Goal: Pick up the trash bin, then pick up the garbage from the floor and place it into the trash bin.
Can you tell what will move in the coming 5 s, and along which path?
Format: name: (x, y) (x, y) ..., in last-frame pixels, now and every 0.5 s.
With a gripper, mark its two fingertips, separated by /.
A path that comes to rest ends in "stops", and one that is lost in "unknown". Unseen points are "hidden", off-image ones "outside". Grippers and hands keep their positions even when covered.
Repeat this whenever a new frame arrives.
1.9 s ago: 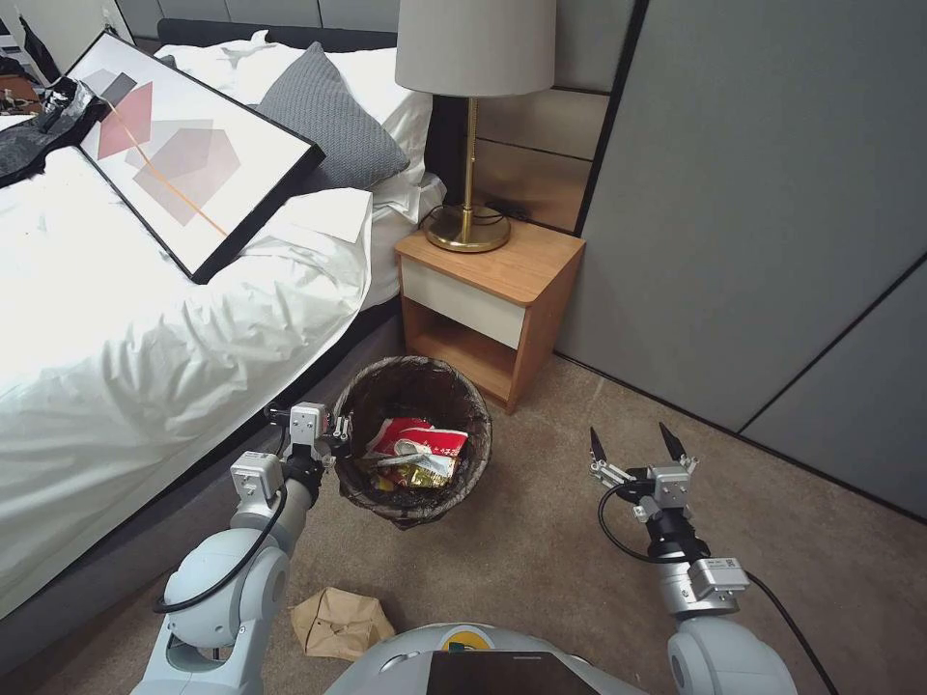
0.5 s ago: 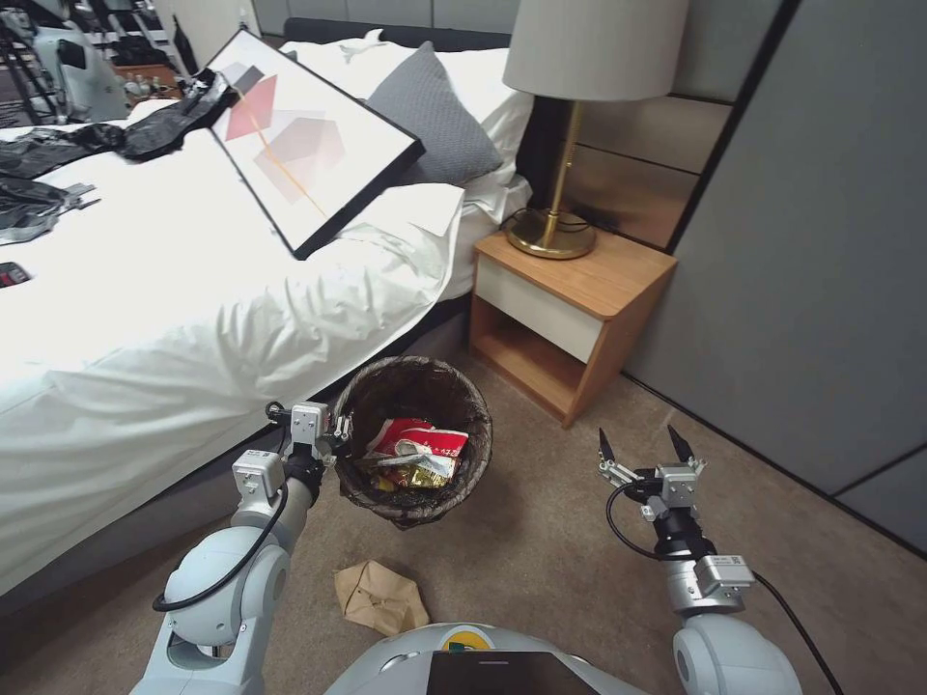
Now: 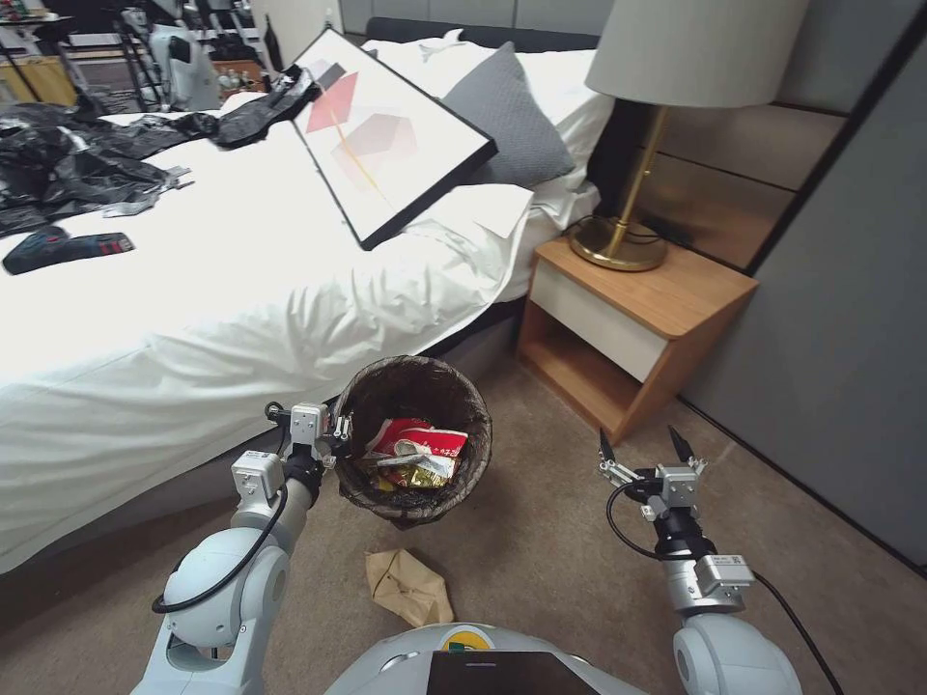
crumpled brown paper bag: (410, 588) (440, 583) (473, 581) (508, 586) (539, 597) (567, 609) (581, 617) (581, 617) (579, 612) (574, 596) (569, 573)
crumpled white tissue: hidden (297, 546) (320, 529) hidden hidden hidden (458, 488) (458, 488) (457, 484) (456, 478) hidden
robot's right gripper: (668, 428)/(603, 430) (667, 428)/(602, 430) (666, 427)/(600, 429) (666, 423)/(601, 426) (675, 424)/(609, 426) (680, 423)/(613, 424) stops

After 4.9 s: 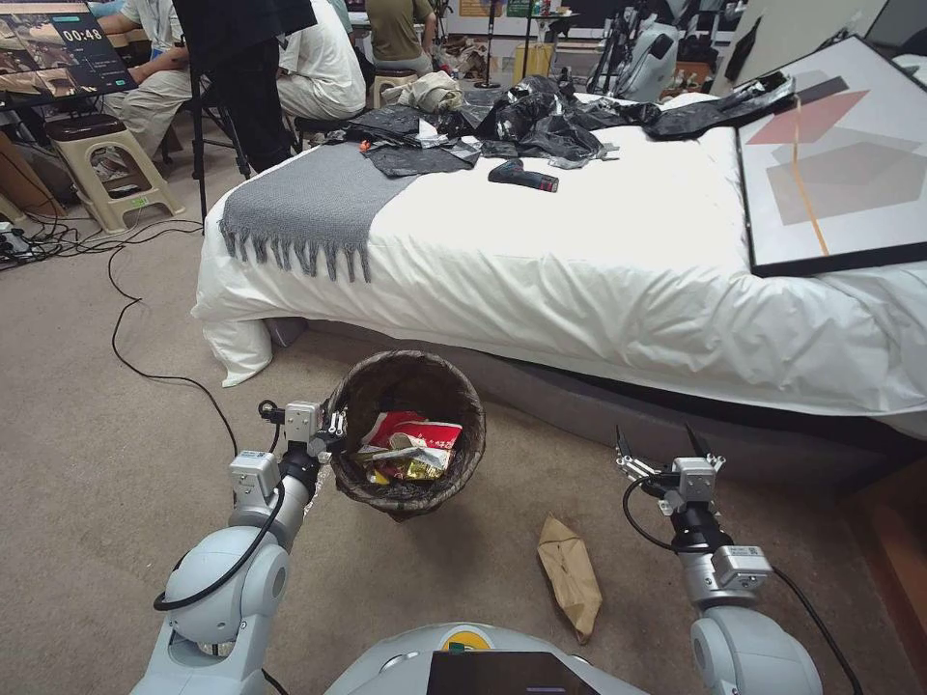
crumpled brown paper bag: (569, 576) (567, 561) (566, 557) (566, 557) (566, 557) (566, 557) (569, 557) (572, 557) (572, 556) (577, 554) (586, 526)
robot's right gripper: (686, 426)/(620, 427) (684, 428)/(618, 429) (671, 429)/(608, 430) (633, 445)/(580, 450) (594, 483)/(549, 487) (576, 510)/(532, 515) (579, 531)/(537, 535) (586, 539)/(543, 542) (582, 538)/(549, 541) (571, 535)/(562, 536) (573, 524)/(572, 524)

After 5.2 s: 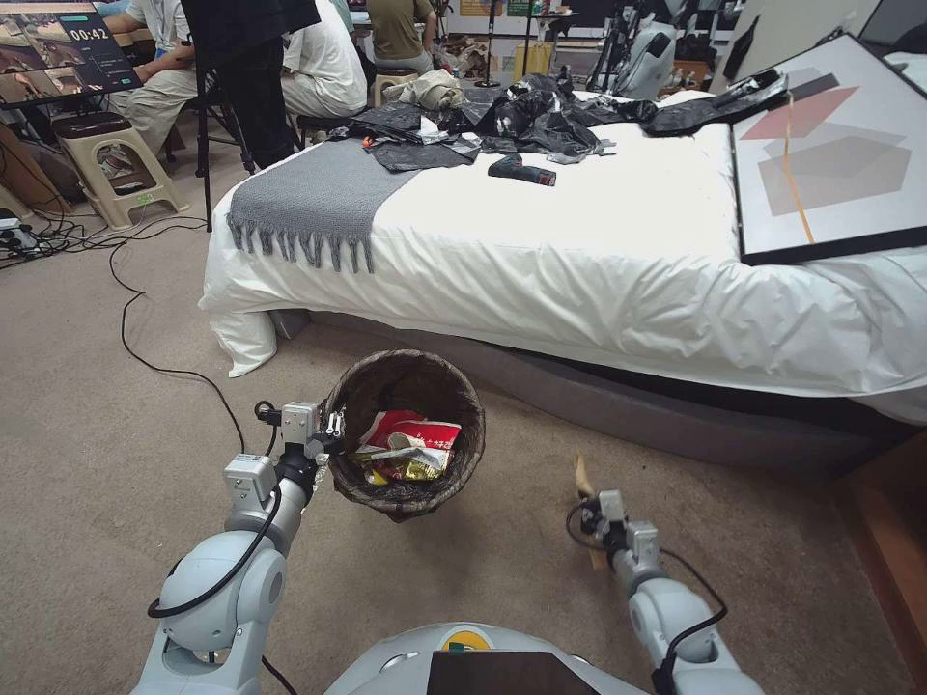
crumpled brown paper bag: (589, 513) (587, 399) (533, 352) (462, 370) (415, 392) (406, 415) (401, 426) (400, 433) stops
robot's right gripper: (581, 486)/(581, 486) (581, 379)/(581, 379) (517, 334)/(516, 335) (429, 356)/(429, 356) (383, 384)/(383, 384) (391, 401)/(386, 406) (416, 383)/(384, 412) (466, 354)/(417, 392) (566, 331)/(510, 351) (646, 395)/(581, 401) (661, 409)/(594, 414)

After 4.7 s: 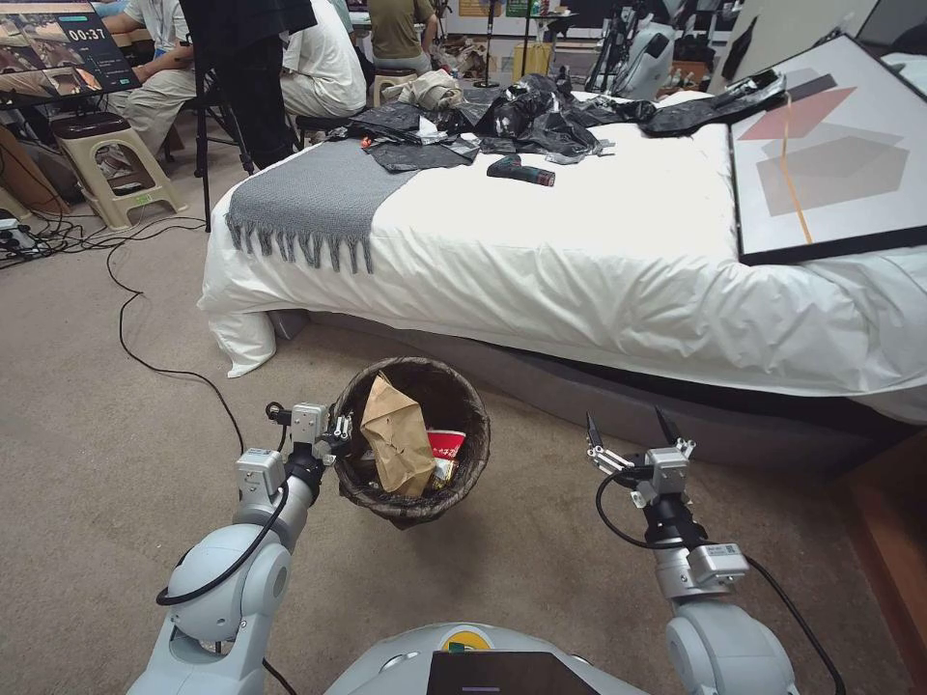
crumpled white tissue: hidden hidden (492, 442) (516, 445) (548, 454) (559, 457) stops
robot's right gripper: (655, 410)/(590, 415) (662, 410)/(595, 415) (672, 418)/(604, 422) (677, 420)/(609, 424) (678, 420)/(610, 423) (676, 421)/(609, 423) (639, 408)/(585, 407) (586, 424)/(544, 424) (570, 426)/(530, 426) (581, 447)/(542, 446) (582, 459)/(543, 458)

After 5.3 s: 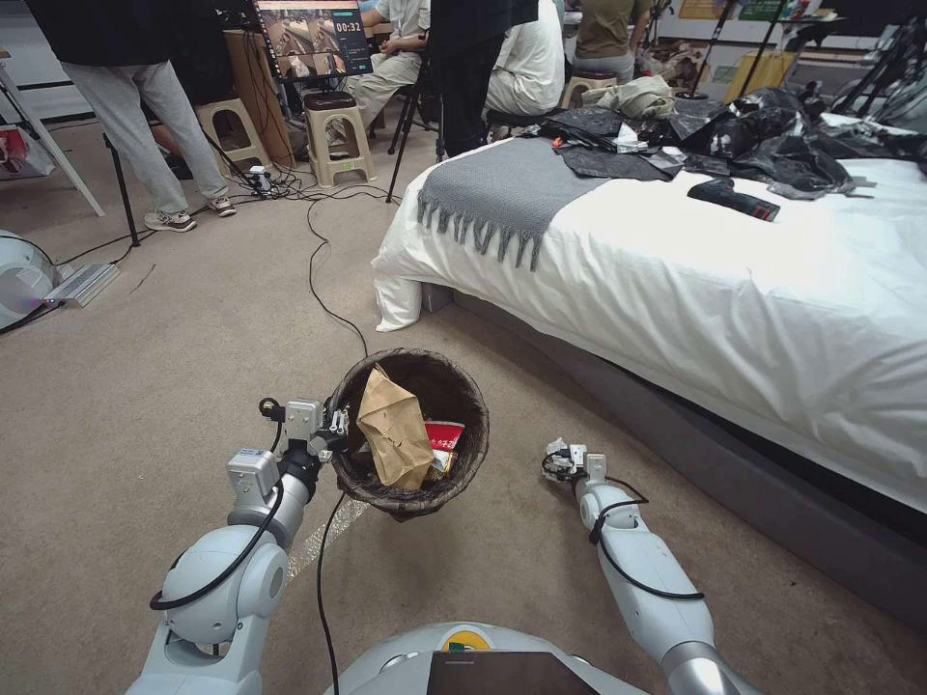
crumpled white tissue: (563, 459) (562, 458) (564, 458) (570, 454) (580, 430) (551, 401) (497, 378) (452, 374) (427, 394) hidden hidden
robot's right gripper: (582, 462)/(543, 460) (580, 459)/(547, 458) (571, 459)/(560, 459) (570, 458)/(570, 458) (586, 439)/(586, 439) (573, 384)/(573, 384) (515, 355)/(515, 355) (436, 386)/(436, 386) (434, 395)/(425, 403) (450, 384)/(417, 410) (469, 373)/(424, 410)

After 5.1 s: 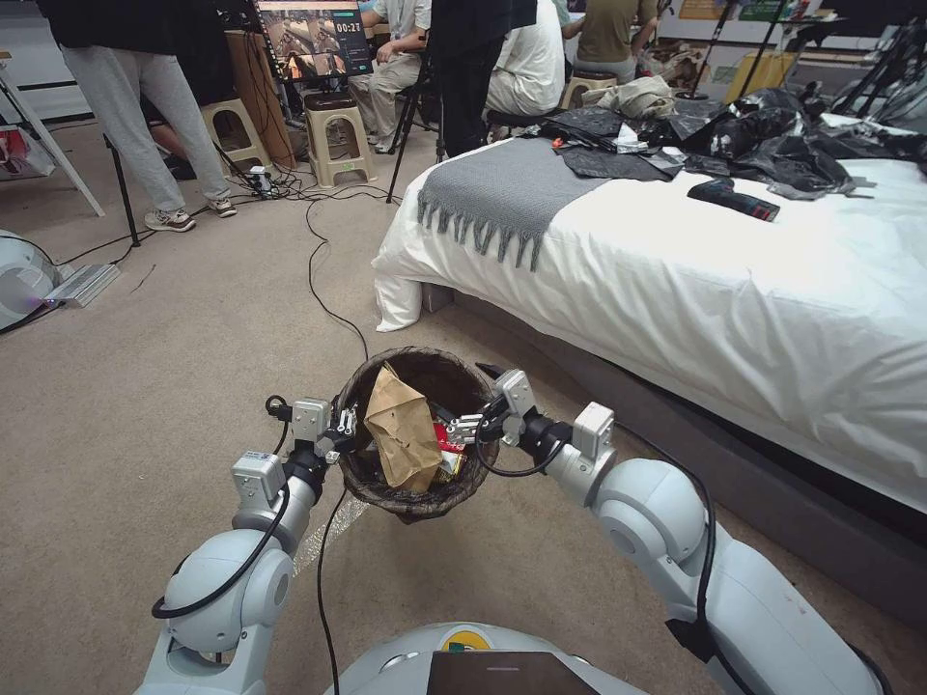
dark round trash bin with liner: (417, 433) (414, 433) (416, 437) (410, 438) (405, 439) (400, 440) (400, 440) (399, 439) (398, 437) (397, 434) (403, 445)
crumpled brown paper bag: (403, 430) (398, 430) (398, 436) (394, 437) (389, 438) (384, 439) (384, 438) (383, 437) (382, 435) (382, 432) (389, 442)
robot's left gripper: (356, 386)/(361, 386) (352, 386)/(356, 387) (353, 391)/(357, 391) (343, 392)/(347, 393) (338, 394)/(343, 394) (337, 396)/(341, 396) (337, 396)/(341, 396) (335, 395)/(339, 395) (335, 394)/(339, 394) (335, 390)/(339, 390) (343, 405)/(347, 405)
robot's right gripper: (473, 369)/(427, 406) (570, 343)/(513, 366) (650, 380)/(584, 389) (659, 392)/(590, 399) (671, 404)/(601, 408) (672, 409)/(602, 413) (673, 409)/(603, 413) (675, 412)/(606, 415) stops

